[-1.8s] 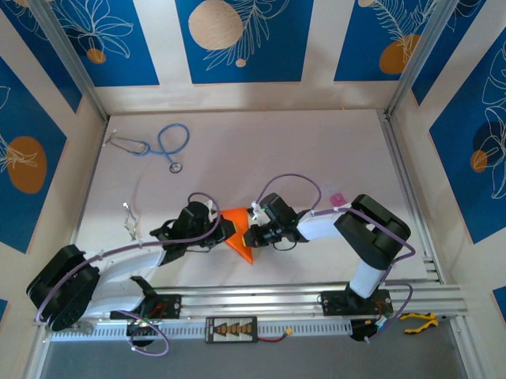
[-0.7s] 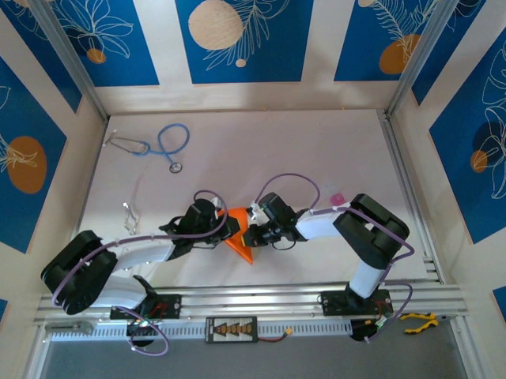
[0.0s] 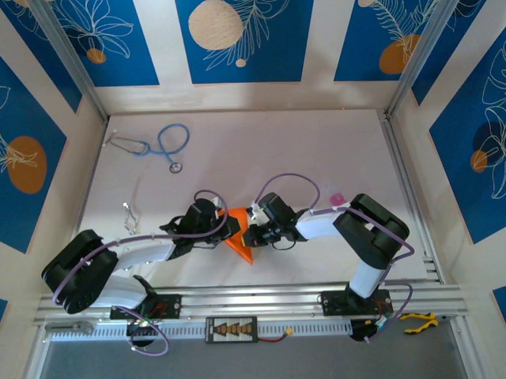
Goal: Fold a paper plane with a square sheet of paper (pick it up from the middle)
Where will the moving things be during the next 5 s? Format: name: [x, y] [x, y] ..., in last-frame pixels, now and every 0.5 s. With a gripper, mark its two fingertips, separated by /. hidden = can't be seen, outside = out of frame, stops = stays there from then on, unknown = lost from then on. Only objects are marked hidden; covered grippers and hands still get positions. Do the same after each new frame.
robot's left gripper: [240, 227]/[240, 226] [241, 228]/[241, 228] [243, 225]/[243, 224] [243, 225]/[244, 224] [243, 225]/[244, 225] [237, 222]/[238, 221] [235, 233]/[235, 233] [236, 239]/[236, 239] stops
robot's right gripper: [244, 242]/[244, 242] [244, 242]/[244, 242] [244, 242]/[244, 242] [244, 242]/[244, 242] [244, 242]/[244, 242] [244, 242]/[244, 242] [244, 242]/[244, 242] [244, 242]/[244, 242] [244, 242]/[246, 241] [241, 242]/[243, 242] [236, 254]/[237, 254]

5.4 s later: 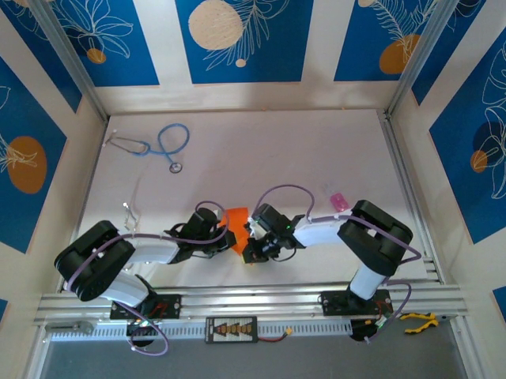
orange folded paper: [237, 231] [237, 230] [237, 230] [244, 234] [246, 233] [247, 232] [247, 231] [247, 229] [243, 226] stops
robot's left gripper: [236, 241]/[236, 241] [236, 241]/[236, 241] [234, 238]/[234, 238] [232, 239]/[232, 238] [232, 238]/[232, 238] [235, 234]/[236, 233] [247, 243]/[248, 243] [243, 242]/[244, 242] [232, 233]/[232, 233] [219, 229]/[220, 229] [236, 232]/[237, 232]
robot's right gripper: [245, 261]/[246, 261] [251, 263]/[251, 263] [243, 256]/[243, 256] [253, 260]/[253, 260] [252, 256]/[252, 256] [255, 254]/[255, 254] [254, 251]/[254, 251] stops

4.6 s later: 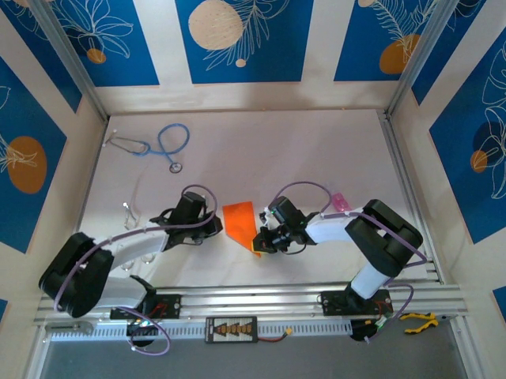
robot's left gripper: [220, 227]/[220, 226] [236, 234]/[237, 234] [237, 233]/[237, 233] [237, 233]/[237, 233] [237, 233]/[237, 233] [233, 234]/[233, 234] [225, 231]/[225, 231] [232, 229]/[233, 229] [235, 235]/[235, 235] [223, 230]/[224, 230] [221, 227]/[222, 226]
robot's right gripper: [254, 249]/[254, 249] [254, 249]/[255, 249] [243, 242]/[243, 242] [261, 260]/[261, 260] [246, 243]/[247, 243] [250, 248]/[251, 248] [250, 248]/[251, 248] [250, 248]/[251, 248] [251, 249]/[251, 249] [251, 249]/[252, 249] [256, 240]/[257, 240]

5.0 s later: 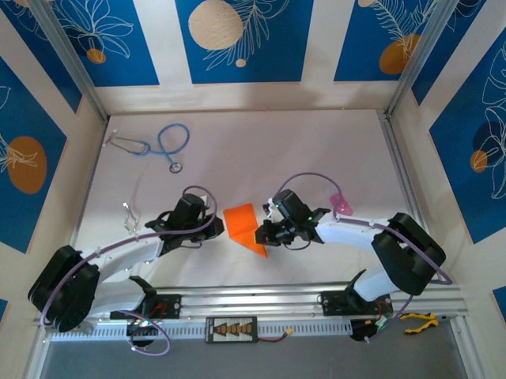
robot's left gripper: [221, 227]/[222, 226] [219, 229]/[221, 228] [220, 228]/[223, 227] [221, 229]/[224, 228] [222, 229]/[224, 228] [221, 230]/[228, 227] [224, 228]/[232, 223] stops
robot's right gripper: [256, 240]/[257, 240] [260, 236]/[263, 237] [258, 240]/[262, 241] [257, 236]/[262, 237] [257, 237]/[258, 238] [254, 233]/[254, 233] stops

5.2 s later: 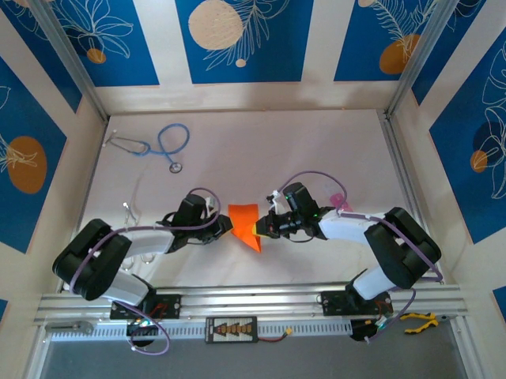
orange folded paper: [245, 224] [244, 223] [240, 224] [236, 224] [232, 223] [229, 221] stops
robot's left gripper: [230, 227]/[233, 226] [229, 225]/[231, 224] [226, 223]/[227, 222] [222, 224]/[223, 224] [221, 223]/[221, 223] [219, 221]/[219, 221] [219, 220]/[219, 220] [219, 219]/[219, 219] [219, 219]/[219, 219] [216, 222]/[219, 220] [215, 224]/[219, 221]
robot's right gripper: [254, 231]/[254, 231] [255, 230]/[257, 231] [258, 228]/[261, 229] [253, 231]/[256, 231] [245, 240]/[249, 236] [235, 250]/[239, 245] [237, 246]/[240, 242] [237, 243]/[241, 240] [238, 241]/[241, 238] [243, 239]/[243, 238] [244, 238]/[244, 238]

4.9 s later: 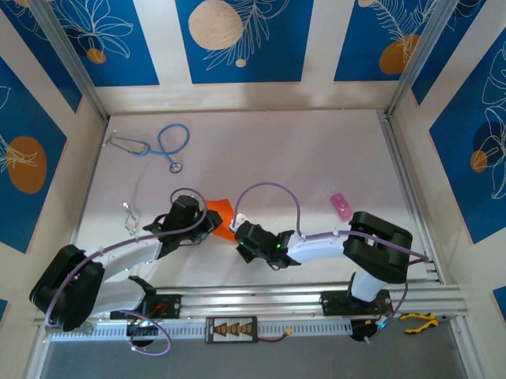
robot's right gripper: [244, 238]/[244, 238] [243, 240]/[245, 237] [240, 239]/[244, 235] [240, 239]/[244, 236] [242, 238]/[242, 238] [241, 240]/[241, 240] [241, 241]/[242, 240] [240, 242]/[243, 239] [233, 243]/[239, 237] [233, 245]/[239, 238] [264, 231]/[270, 226]

